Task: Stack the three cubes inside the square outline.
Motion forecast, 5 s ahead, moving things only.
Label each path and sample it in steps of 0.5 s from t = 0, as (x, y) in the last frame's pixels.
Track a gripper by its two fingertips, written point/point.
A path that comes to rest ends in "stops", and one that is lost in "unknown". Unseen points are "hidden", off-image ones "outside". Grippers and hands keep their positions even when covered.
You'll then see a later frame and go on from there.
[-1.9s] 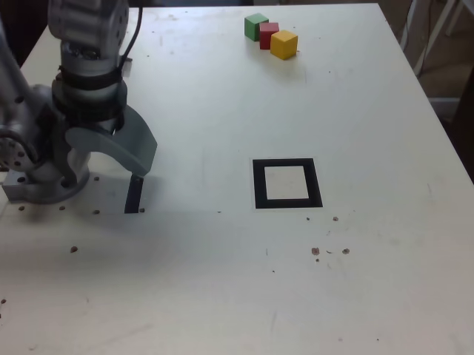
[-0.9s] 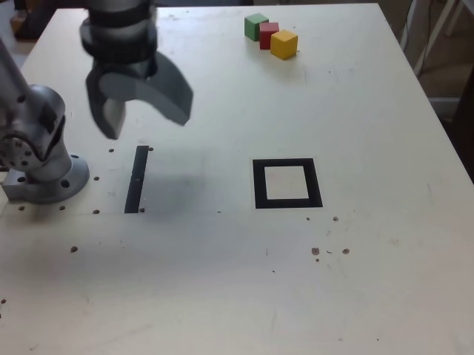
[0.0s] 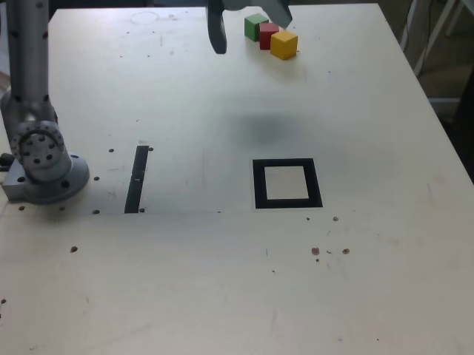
red cube: (269, 35) (269, 35) (269, 35) (269, 35) (269, 35) (269, 35) (270, 35) (271, 35) (270, 34) (271, 27) (279, 10)
gripper: (285, 44)/(225, 44) (280, 21)/(229, 25) (286, 13)/(240, 18) (280, 21)/(239, 26) (287, 22)/(250, 29) (288, 34)/(253, 41) (290, 38)/(259, 46) (287, 37)/(264, 45) (275, 38)/(263, 42) (276, 35)/(264, 39) (281, 24)/(269, 28)

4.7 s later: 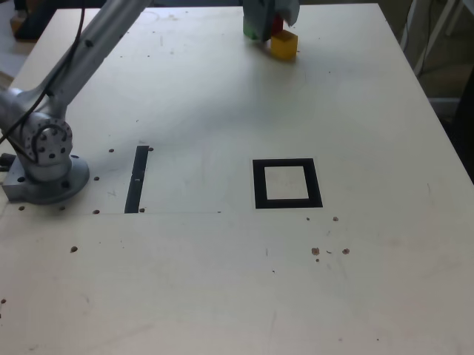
red cube: (273, 23) (283, 3) (282, 45) (280, 92) (266, 148) (280, 163) (286, 161) (287, 167) stops
gripper: (278, 29)/(266, 33) (289, 8)/(276, 12) (305, 17)/(288, 19) (299, 89)/(278, 87) (274, 158)/(253, 156) (288, 176)/(267, 175) (296, 166)/(276, 167) (297, 170)/(276, 172) (328, 170)/(271, 174) (329, 159)/(266, 165) (308, 113)/(244, 111)

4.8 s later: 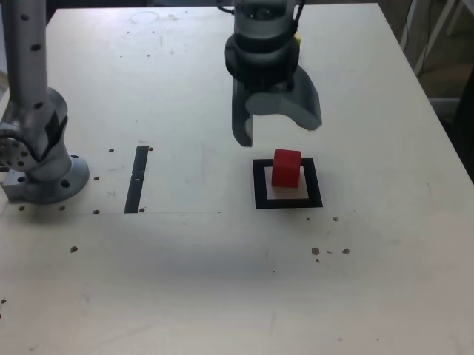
gripper: (318, 136)/(252, 135) (308, 74)/(251, 69) (318, 28)/(267, 31) (307, 29)/(260, 33) (313, 30)/(270, 36) (306, 41)/(268, 47) (307, 49)/(275, 55) (307, 50)/(280, 55) (302, 52)/(285, 56) (296, 49)/(285, 51) (303, 39)/(289, 40)

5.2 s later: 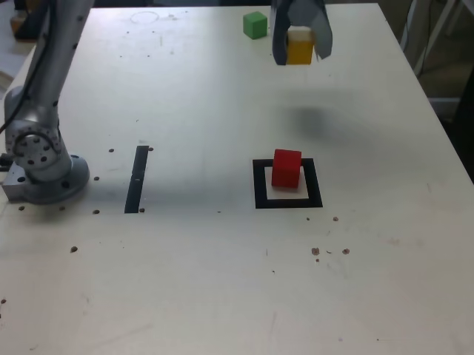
yellow cube: (299, 47) (281, 81) (282, 127) (287, 138) (287, 143) (288, 147) stops
gripper: (307, 60)/(292, 59) (292, 96)/(273, 95) (291, 140)/(272, 139) (295, 150)/(276, 149) (298, 155)/(276, 154) (319, 159)/(274, 155) (327, 164)/(264, 157) (306, 118)/(243, 108) (297, 73)/(237, 68) (288, 43)/(231, 43) (279, 14)/(229, 13)

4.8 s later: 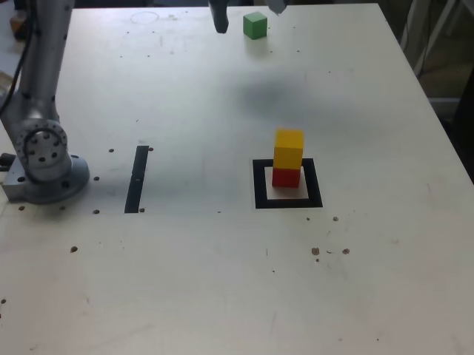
green cube: (255, 25) (255, 25) (255, 25) (255, 25) (255, 25) (255, 25) (255, 25) (253, 26) (253, 10) (244, 14) (243, 22)
gripper: (276, 24)/(224, 22) (280, 6)/(233, 6) (278, 11)/(235, 13) (275, 19)/(236, 22) (279, 25)/(243, 31) (276, 27)/(246, 34) (272, 27)/(250, 34) (261, 32)/(247, 36) (258, 15)/(246, 18) (252, 24)/(236, 24) (255, 38)/(236, 38)

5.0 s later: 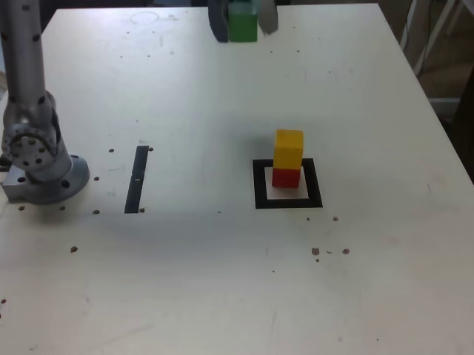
green cube: (243, 22) (261, 57) (275, 101) (293, 118) (293, 120) (292, 122) (292, 123) (293, 125) stops
gripper: (255, 38)/(236, 38) (276, 72)/(254, 71) (287, 114)/(265, 110) (305, 130)/(283, 126) (300, 135)/(280, 132) (302, 136)/(280, 133) (308, 136)/(282, 132) (314, 140)/(277, 135) (337, 142)/(273, 133) (332, 112)/(261, 107) (247, 114)/(176, 102)

